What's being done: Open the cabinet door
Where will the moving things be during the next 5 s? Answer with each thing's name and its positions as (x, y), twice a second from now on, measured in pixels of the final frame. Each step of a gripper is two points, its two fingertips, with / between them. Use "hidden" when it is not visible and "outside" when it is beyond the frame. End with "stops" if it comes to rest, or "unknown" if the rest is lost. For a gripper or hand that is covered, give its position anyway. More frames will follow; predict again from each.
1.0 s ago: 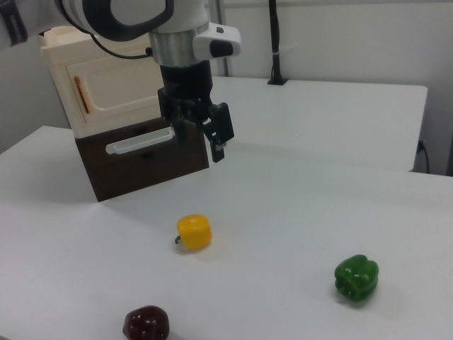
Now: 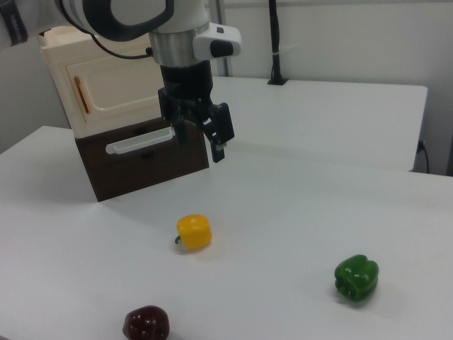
gripper: (218, 159)/(185, 144) (219, 160)/(185, 145) (218, 159)/(185, 145) (214, 157)/(181, 141) (198, 160)/(168, 145) (202, 155)/(169, 141) (210, 152)/(177, 138) (214, 152)/(182, 138) (202, 138)/(165, 131) (168, 103)/(129, 107) (130, 86)/(98, 93)

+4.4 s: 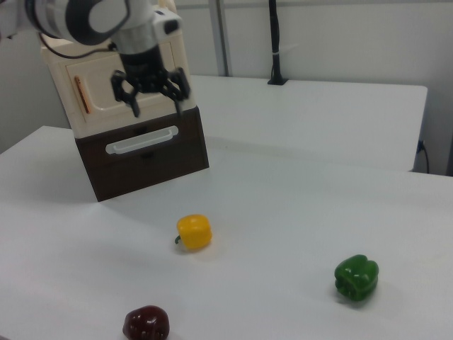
cream cabinet door with orange handle: (126, 82) (126, 82) (126, 82) (126, 82) (126, 82) (126, 82) (127, 84) (129, 86) (130, 88) stops
gripper: (179, 114)/(140, 116) (137, 91)/(102, 97) (117, 90)/(89, 98) (100, 95)/(78, 101) (95, 96)/(80, 101) (87, 99)/(82, 101) (89, 105)/(84, 106) (110, 125)/(89, 128) (159, 141)/(121, 141) (187, 154)/(153, 147) (190, 159)/(159, 150)

